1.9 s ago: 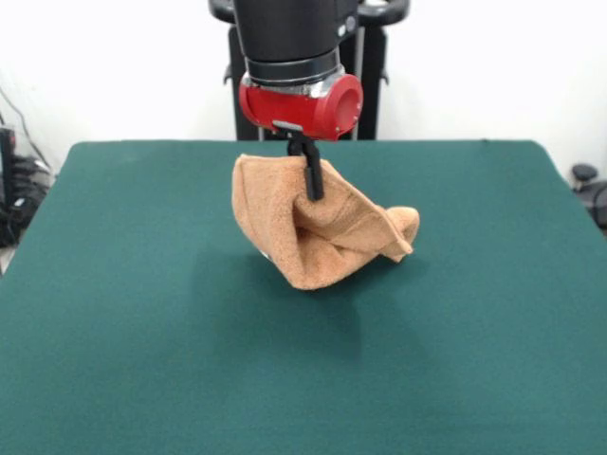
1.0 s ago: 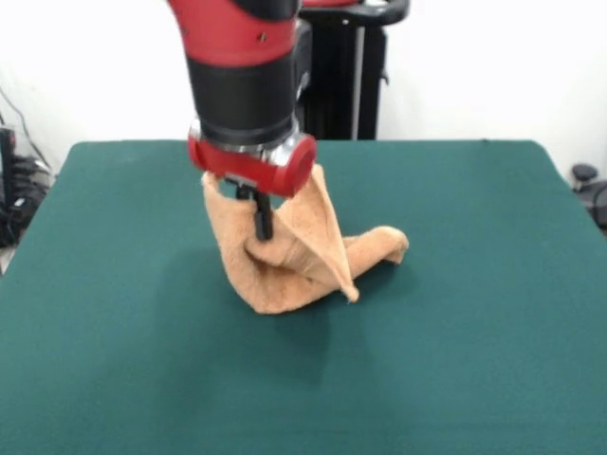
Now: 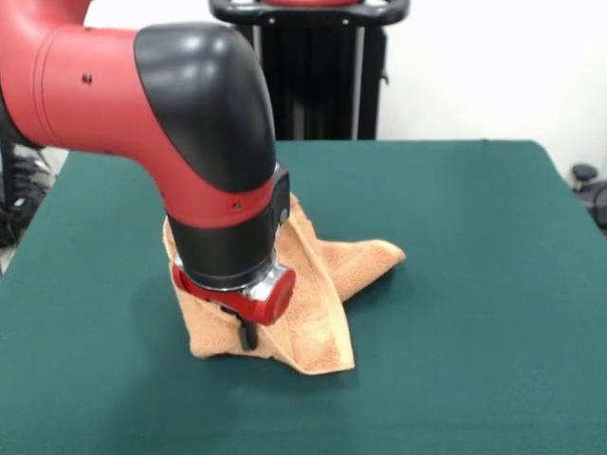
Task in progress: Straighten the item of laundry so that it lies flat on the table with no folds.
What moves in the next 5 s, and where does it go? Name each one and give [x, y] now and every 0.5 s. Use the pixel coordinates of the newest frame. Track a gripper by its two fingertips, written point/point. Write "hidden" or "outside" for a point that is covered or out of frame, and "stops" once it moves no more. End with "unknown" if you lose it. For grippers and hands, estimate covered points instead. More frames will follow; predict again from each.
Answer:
gripper: [244, 348]/[244, 348] [264, 374]/[230, 358] [264, 377]/[230, 360] [256, 353]/[220, 336] [246, 297]/[205, 280] [236, 261]/[192, 244] [240, 266]/[196, 250] [243, 268]/[199, 251] [247, 274]/[205, 257] [276, 281]/[237, 265] [273, 268]/[239, 253]

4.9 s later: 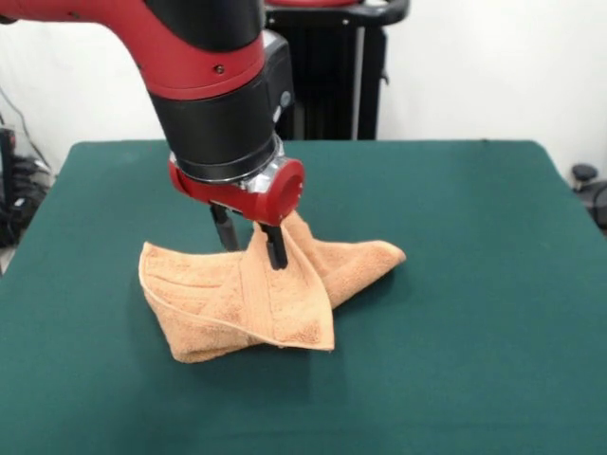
gripper: [274, 268]/[239, 253] [248, 267]/[216, 253] [243, 268]/[212, 255] [269, 265]/[236, 253] [306, 263]/[272, 254] [332, 257]/[300, 249] [330, 279]/[300, 271] [321, 297]/[288, 289] [306, 296]/[274, 287] [252, 281]/[248, 280] [232, 274]/[232, 274]

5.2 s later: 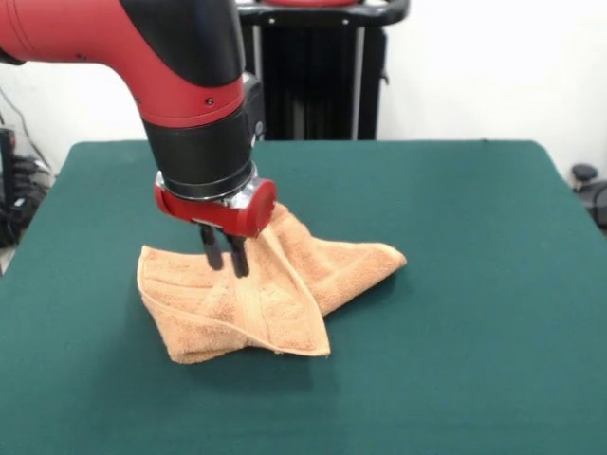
gripper: [239, 277]/[225, 272] [252, 281]/[218, 270] [244, 271]/[213, 260] [237, 257]/[209, 247] [274, 246]/[245, 239] [302, 246]/[271, 240] [314, 263]/[284, 257] [317, 278]/[287, 272] [319, 277]/[287, 272] [317, 276]/[284, 270] [276, 264]/[243, 256]

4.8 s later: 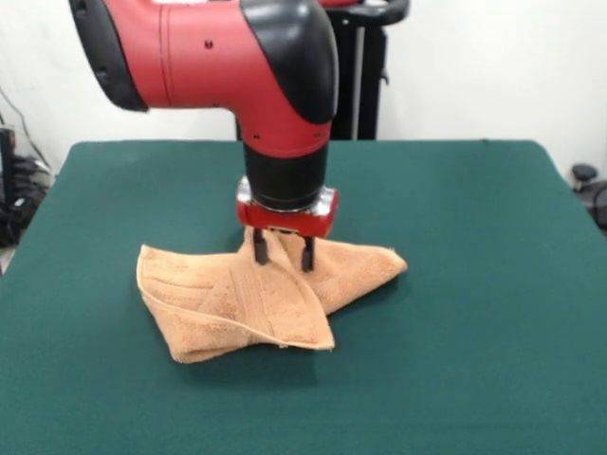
orange towel: [263, 286] [261, 285] [260, 284] [253, 285] [246, 288] [246, 290] [247, 291] [254, 287] [259, 294] [271, 323] [279, 338]
gripper: [309, 273]/[276, 267] [255, 260]/[221, 251] [231, 264]/[196, 253] [217, 271]/[184, 260] [197, 274]/[197, 274] [197, 280]/[197, 280] [199, 278]/[199, 278] [222, 291]/[190, 281] [242, 315]/[209, 307] [284, 354]/[250, 348] [311, 377]/[275, 371]

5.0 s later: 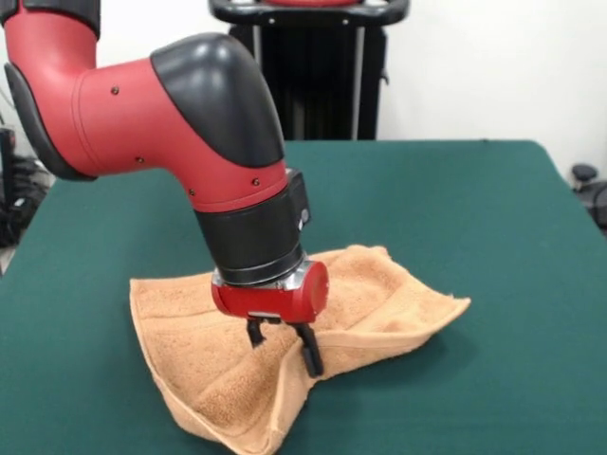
orange towel: [279, 337] [280, 340] [283, 345] [285, 349] stops
gripper: [312, 377]/[276, 372] [315, 373]/[279, 368] [300, 356]/[261, 352] [281, 337]/[240, 334] [286, 337]/[244, 333] [299, 337]/[257, 332] [266, 330]/[235, 325] [220, 320]/[220, 320] [205, 316]/[205, 316] [179, 308]/[179, 308] [170, 302]/[170, 302]

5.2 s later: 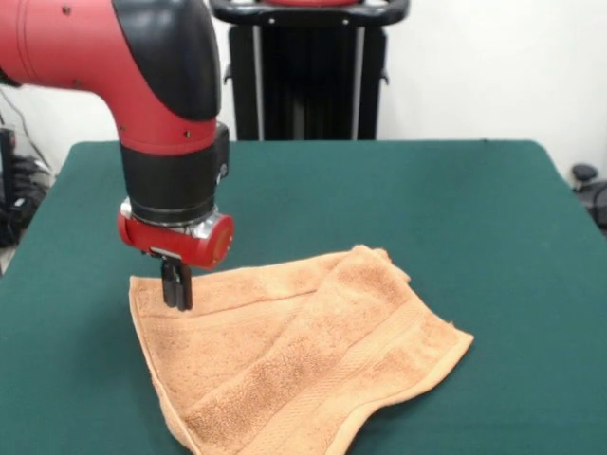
gripper: [175, 305]/[175, 305] [195, 327]/[195, 327] [195, 327]/[195, 327] [195, 323]/[195, 323] [182, 297]/[182, 297] [182, 276]/[182, 276] [184, 270]/[184, 270] [178, 263]/[178, 263] [183, 278]/[183, 278] [201, 303]/[201, 303] [225, 321]/[225, 321]

